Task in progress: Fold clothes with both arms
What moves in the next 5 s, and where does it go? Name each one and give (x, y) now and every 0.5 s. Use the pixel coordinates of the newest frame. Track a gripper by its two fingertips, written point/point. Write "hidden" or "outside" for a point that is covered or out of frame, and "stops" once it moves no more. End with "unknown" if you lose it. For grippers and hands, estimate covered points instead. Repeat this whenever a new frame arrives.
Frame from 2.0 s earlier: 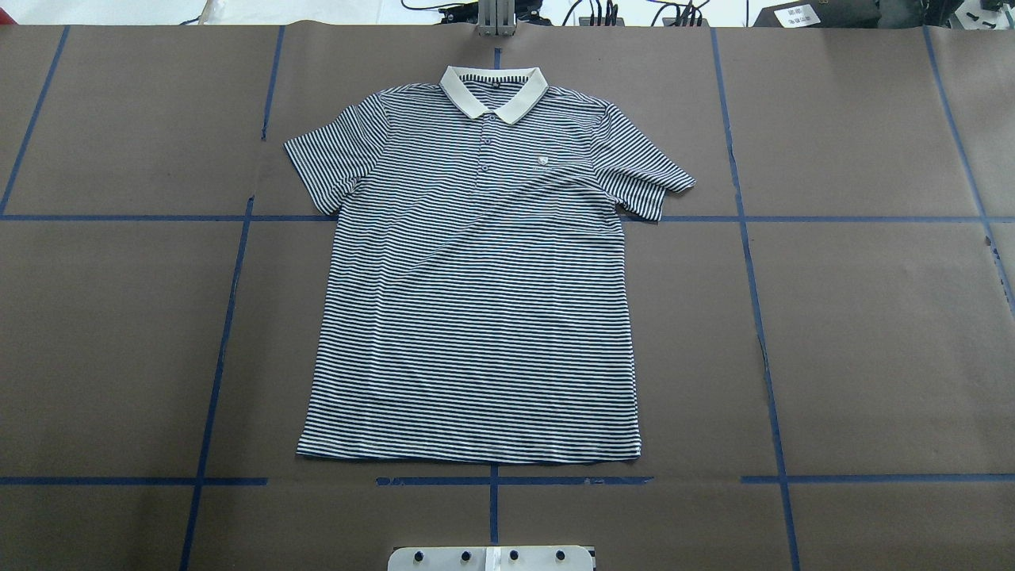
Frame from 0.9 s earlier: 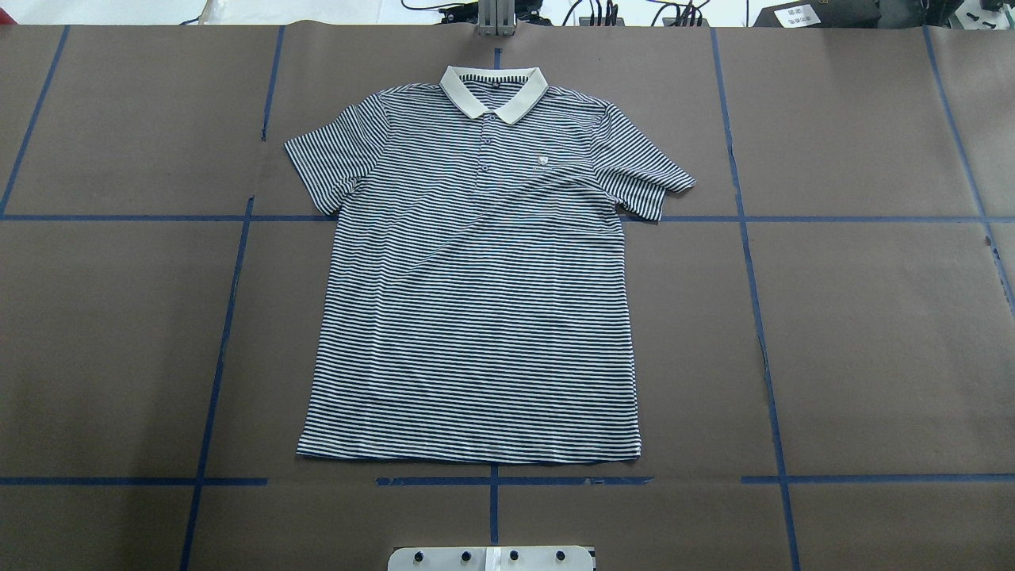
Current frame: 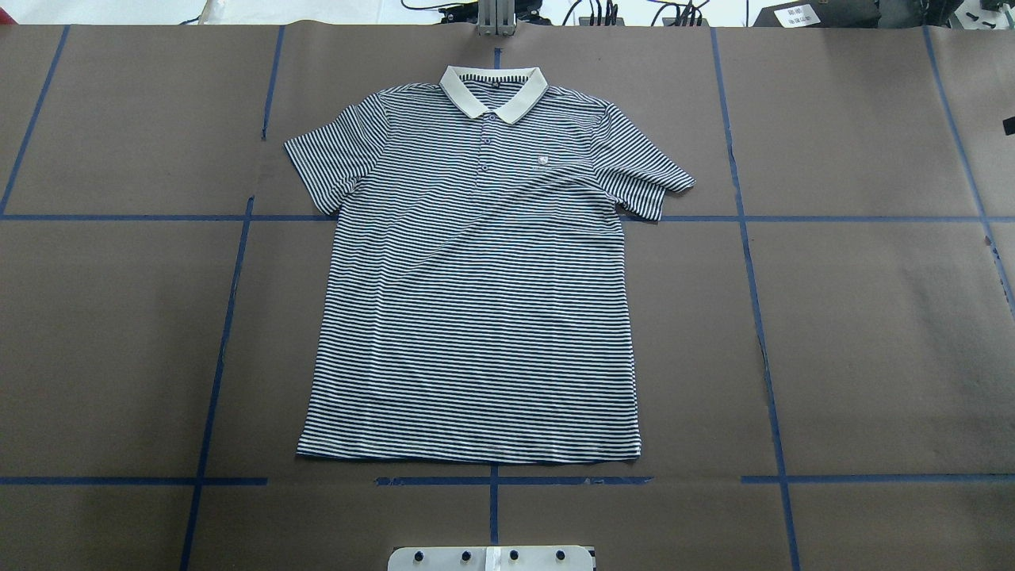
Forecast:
robot's right gripper: (1002, 128)/outside (803, 113)/(852, 119) (692, 133)/(731, 146) (674, 159)/(705, 169) (674, 173)/(704, 182) (676, 178)/(705, 187) (678, 178)/(700, 185) (688, 179)/(688, 179) (658, 149)/(658, 149) (578, 126)/(578, 126) (544, 123)/(544, 123)

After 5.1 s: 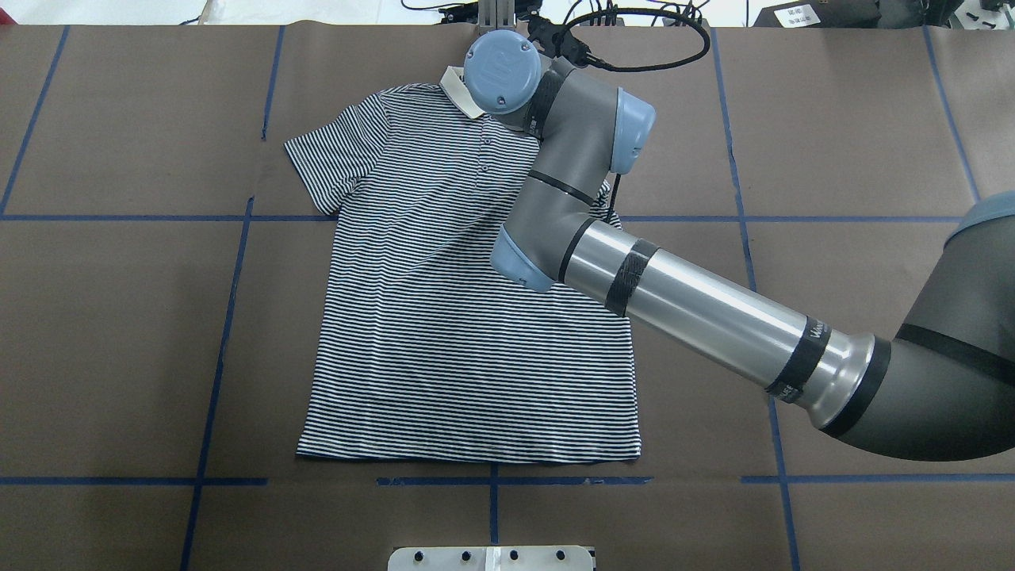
robot's left gripper: outside outside outside (6, 38)/(59, 63) (176, 96)/(221, 108) (244, 125)/(274, 126) (267, 135)/(291, 136) (279, 143)/(301, 144) (282, 144)/(300, 145) (297, 141)/(298, 141) (335, 128)/(336, 128)
robot's right gripper: (537, 124)/(537, 124) (520, 121)/(530, 128) (508, 99)/(553, 118) (599, 83)/(658, 93) (740, 88)/(800, 86) (810, 112)/(865, 108) (815, 116)/(870, 111) stops

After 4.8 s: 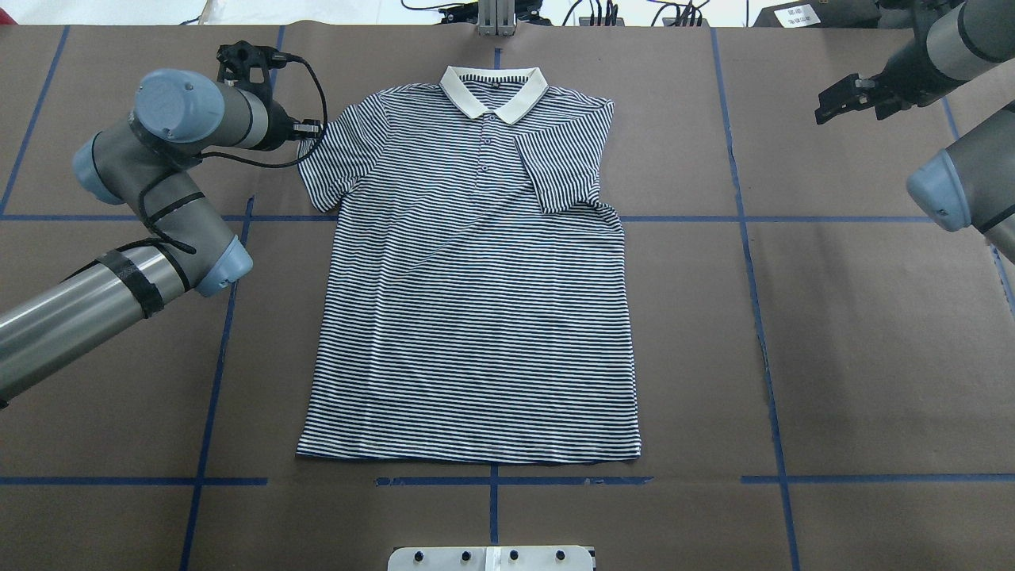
robot's left gripper: (318, 128)/(318, 128) (401, 145)/(402, 145) (432, 154)/(434, 154) (406, 153)/(451, 160) (359, 193)/(416, 205) (336, 294)/(393, 304) (316, 411)/(369, 412) (307, 444)/(340, 443) (295, 446)/(329, 445) stops
robot's right gripper: (819, 119)/(874, 114) (819, 119)/(875, 115) (819, 119)/(875, 115) (792, 121)/(848, 119) (676, 197)/(733, 207) (597, 365)/(656, 382) (591, 431)/(645, 449) stops

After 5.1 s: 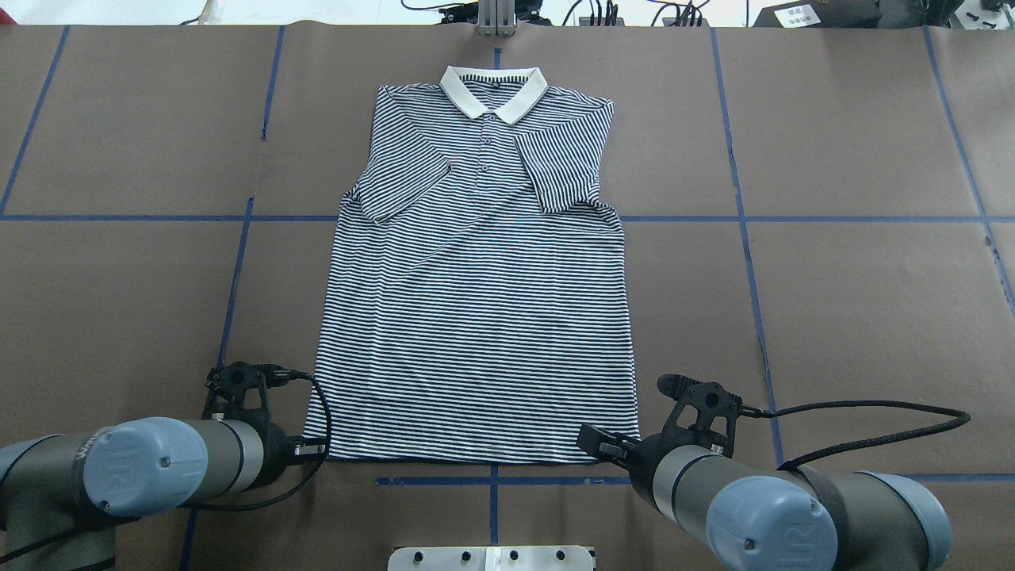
striped polo shirt: (479, 278) (479, 278) (479, 278) (479, 278) (479, 278) (479, 278) (479, 278) (487, 310) (493, 325) (492, 295) (489, 250)
robot's left gripper: (296, 447)/(324, 445) (311, 445)/(312, 445) (316, 444)/(317, 444) (321, 444)/(322, 444) (321, 444)/(322, 444) (321, 443)/(322, 443) (323, 444)/(324, 444) (307, 462)/(308, 462) (283, 452)/(284, 452) (295, 319)/(296, 319) (294, 229)/(295, 229)
robot's right gripper: (591, 433)/(647, 452) (591, 433)/(649, 453) (597, 429)/(650, 446) (607, 431)/(651, 445) (615, 436)/(641, 444) (622, 440)/(627, 442) (630, 440)/(630, 440) (668, 453)/(668, 454) (721, 459)/(722, 459) (666, 351)/(667, 351) (664, 239)/(664, 240)

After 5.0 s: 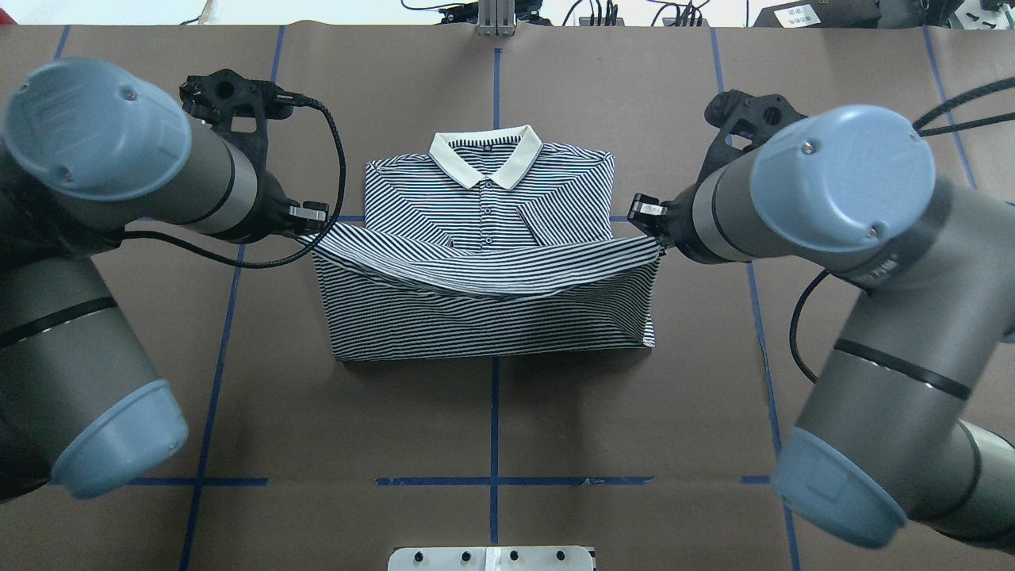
robot's left gripper: (294, 230)/(295, 230) (324, 173)/(325, 173) (339, 160)/(339, 160) (345, 166)/(345, 166) (325, 166)/(350, 173) (292, 198)/(347, 213) (308, 242)/(361, 253) (331, 294)/(366, 295) (335, 309)/(359, 309) (341, 321)/(362, 321) (352, 325)/(355, 325)
robot's right gripper: (664, 241)/(665, 241) (643, 173)/(644, 173) (629, 158)/(629, 158) (633, 164)/(634, 165) (620, 161)/(652, 170) (646, 168)/(703, 175) (657, 168)/(713, 174) (662, 163)/(719, 169) stops

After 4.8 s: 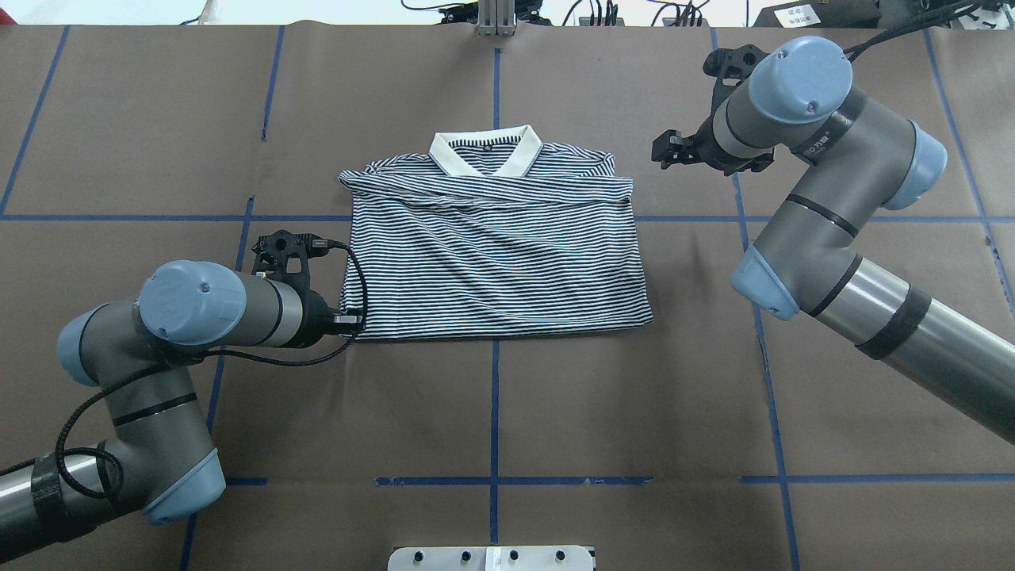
striped polo shirt: (492, 241) (485, 245) (448, 245) (412, 221) (386, 197) (377, 192) (373, 190) (373, 190) (373, 190) (376, 191) (395, 195)
robot's left gripper: (348, 324)/(359, 324) (334, 330)/(335, 330) (267, 271)/(267, 271) (260, 146)/(261, 146) (248, 85)/(249, 86) (204, 58)/(247, 79) (197, 52)/(248, 78) stops
robot's right gripper: (665, 164)/(722, 170) (665, 164)/(722, 170) (664, 165)/(721, 171) (664, 164)/(721, 171) (665, 163)/(722, 170) (644, 158)/(700, 169) (542, 134)/(586, 158) (487, 148)/(519, 169) (484, 162)/(513, 181) (497, 175)/(499, 176) (510, 179)/(512, 180)

